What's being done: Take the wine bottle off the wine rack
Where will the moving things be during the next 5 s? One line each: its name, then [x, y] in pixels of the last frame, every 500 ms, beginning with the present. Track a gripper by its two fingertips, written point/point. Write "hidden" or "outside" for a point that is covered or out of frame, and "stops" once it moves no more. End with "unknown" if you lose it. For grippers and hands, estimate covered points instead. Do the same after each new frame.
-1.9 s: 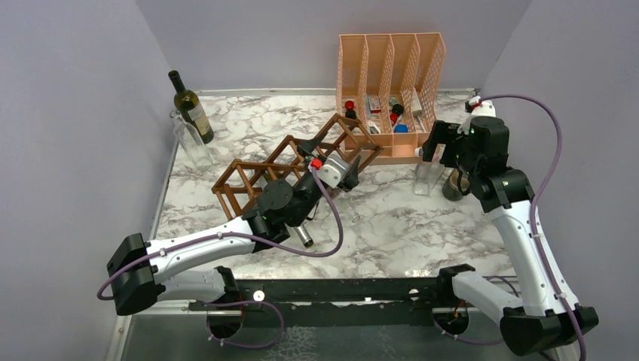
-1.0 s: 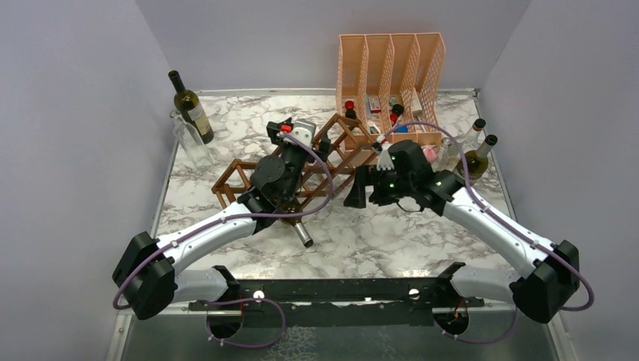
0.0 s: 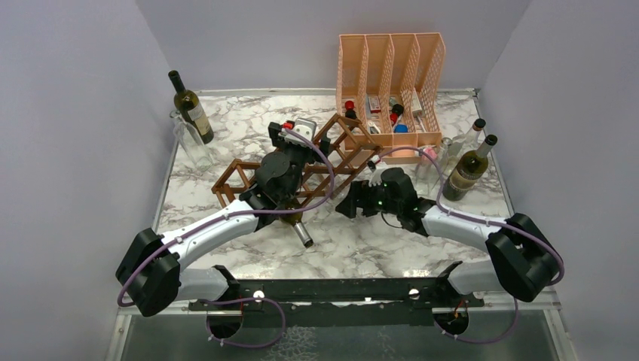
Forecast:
clear glass bottle: [321, 182] [321, 182] [323, 183] [332, 187] [349, 195] [365, 202] [389, 201] [384, 210] [384, 211] [380, 206] [380, 206]
robot's left gripper: [292, 121]/[325, 131] [290, 120]/[323, 129] [288, 119]/[321, 127] [288, 119]/[321, 127] [288, 119]/[321, 127] [313, 113]/[342, 134] [396, 195]/[395, 235] [396, 200]/[397, 234] [391, 202]/[395, 224] [386, 197]/[392, 217] [382, 195]/[390, 219]
robot's right gripper: [337, 208]/[355, 204] [334, 207]/[346, 205] [335, 208]/[343, 207] [345, 212]/[352, 211] [365, 223]/[371, 222] [385, 219]/[392, 219] [406, 217]/[415, 217] [400, 227]/[408, 226] [396, 219]/[414, 216] [392, 194]/[406, 194] [391, 194]/[399, 195]

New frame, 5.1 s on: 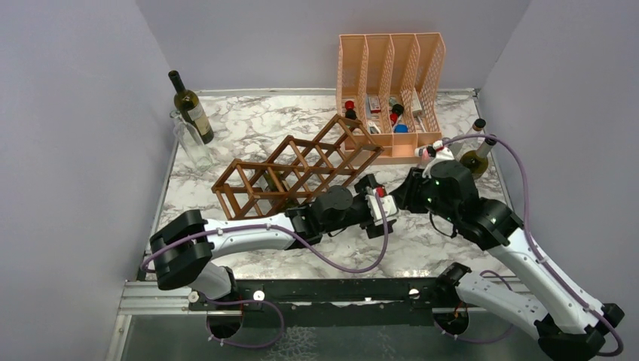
clear glass bottle: [380, 205] [387, 184] [396, 169] [402, 158] stops
robot's left gripper: [385, 188]/[396, 220] [374, 161]/[391, 194] [343, 138]/[368, 165] [339, 134]/[365, 160] [337, 132]/[363, 158] [336, 131]/[362, 157] [332, 128]/[359, 154] [323, 124]/[351, 147] [311, 118]/[340, 139] [307, 117]/[336, 137] [305, 115]/[335, 135]
robot's right gripper: [392, 193]/[400, 194] [401, 167]/[411, 167] [411, 150]/[420, 150] [406, 139]/[415, 140] [403, 136]/[413, 136] [396, 134]/[416, 135] [396, 124]/[423, 124] [366, 203]/[383, 201] [312, 247]/[329, 242] [288, 239]/[303, 236] [285, 231]/[294, 230]

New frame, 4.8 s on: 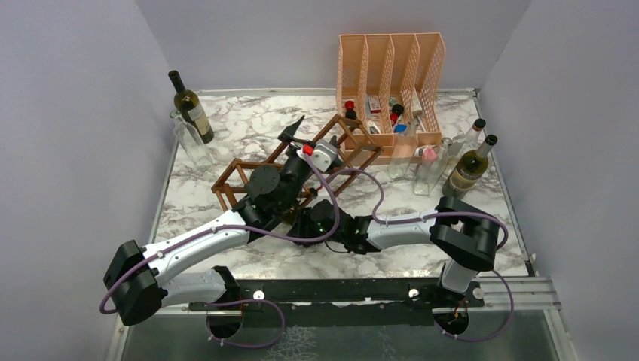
green wine bottle with silver neck: [282, 198] [280, 193] [286, 206] [300, 214] [323, 214] [346, 214] [371, 213] [379, 215] [368, 220] stops
robot's left gripper: [306, 116]/[335, 135] [305, 115]/[335, 135] [305, 115]/[335, 135] [305, 115]/[335, 135] [307, 116]/[336, 136] [313, 117]/[342, 139] [373, 174]/[378, 211] [394, 220]/[385, 252] [392, 218]/[385, 244] [385, 215]/[383, 242] [384, 204]/[389, 232]
robot's right gripper: [288, 236]/[299, 233] [285, 230]/[293, 229] [292, 242]/[299, 240] [310, 255]/[317, 252] [332, 265]/[339, 261] [360, 264]/[367, 261] [399, 251]/[408, 247] [406, 259]/[414, 255] [394, 262]/[402, 257] [387, 247]/[415, 235] [390, 224]/[416, 216]

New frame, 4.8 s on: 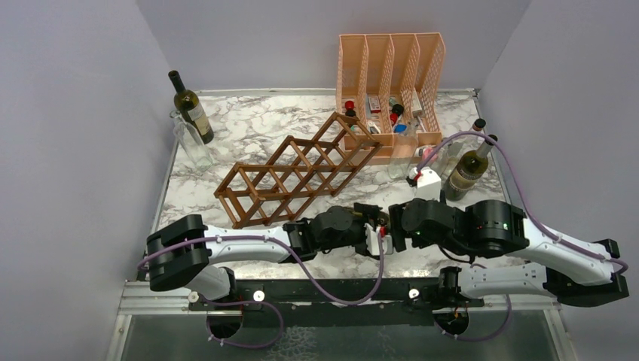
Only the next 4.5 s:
green wine bottle with silver neck: [370, 219] [373, 217] [376, 215] [379, 208] [383, 191] [389, 180] [395, 181] [400, 181] stops
robot's left gripper: [382, 209]/[385, 236] [383, 207]/[389, 234] [381, 207]/[389, 234] [387, 193]/[398, 227] [375, 170]/[394, 204] [368, 164]/[389, 196] [364, 161]/[386, 192] [358, 155]/[381, 185] [257, 89]/[294, 101] [187, 77]/[233, 81]
robot's right gripper: [391, 233]/[420, 223] [387, 214]/[411, 207] [382, 203]/[391, 201] [377, 199]/[386, 198] [389, 172]/[399, 172] [402, 152]/[411, 152] [404, 148]/[413, 148] [392, 148]/[425, 146] [397, 135]/[431, 129] [429, 121]/[467, 114]

